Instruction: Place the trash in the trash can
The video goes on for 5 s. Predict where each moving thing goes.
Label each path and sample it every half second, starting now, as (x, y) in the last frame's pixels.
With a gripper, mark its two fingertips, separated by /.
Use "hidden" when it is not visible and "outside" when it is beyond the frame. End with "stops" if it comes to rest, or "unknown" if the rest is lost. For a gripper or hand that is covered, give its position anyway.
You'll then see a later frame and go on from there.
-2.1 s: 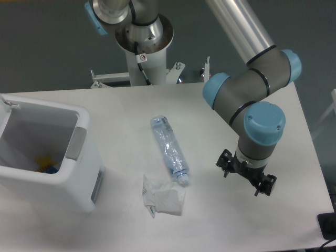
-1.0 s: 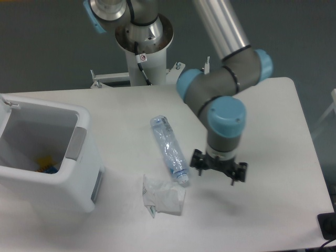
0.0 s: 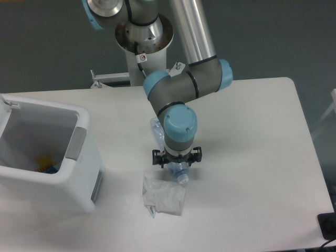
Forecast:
clear plastic bottle: (170, 149) (176, 151) (187, 156) (185, 158) (150, 154) (112, 140) (30, 127) (17, 134) (23, 147) (38, 157) (37, 169)
gripper: (189, 162)/(162, 164) (185, 166)/(171, 167) (200, 173)/(186, 175) (199, 177)/(182, 177) (160, 179)/(140, 173) (115, 154)/(92, 139) (25, 145)/(5, 124) outside (7, 160)/outside (51, 168)/(16, 130) (169, 195)/(136, 180)

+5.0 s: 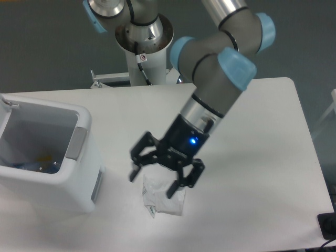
crumpled white wrapper: (163, 196) (163, 196) (162, 195) (161, 194) (162, 192) (162, 191) (167, 195) (172, 205) (158, 200) (119, 166) (73, 156)
gripper: (169, 195)/(136, 180) (184, 198)/(153, 194) (175, 198)/(146, 196) (171, 192)/(145, 191) (187, 190)/(160, 191) (189, 185)/(164, 187) (169, 192)/(155, 192) (163, 197)/(163, 197) (148, 193)/(148, 193) (110, 162)/(110, 162) (52, 131)/(52, 131)

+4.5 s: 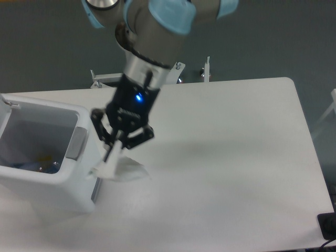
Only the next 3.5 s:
crumpled white wrapper: (119, 166) (73, 156) (48, 154) (59, 162) stops
gripper: (110, 162)/(110, 162) (52, 131)/(52, 131) (42, 138)/(5, 118) (73, 156)/(31, 136) (179, 203)/(140, 192) (241, 207)/(206, 199) (256, 204)/(223, 193) (260, 189)/(235, 170)

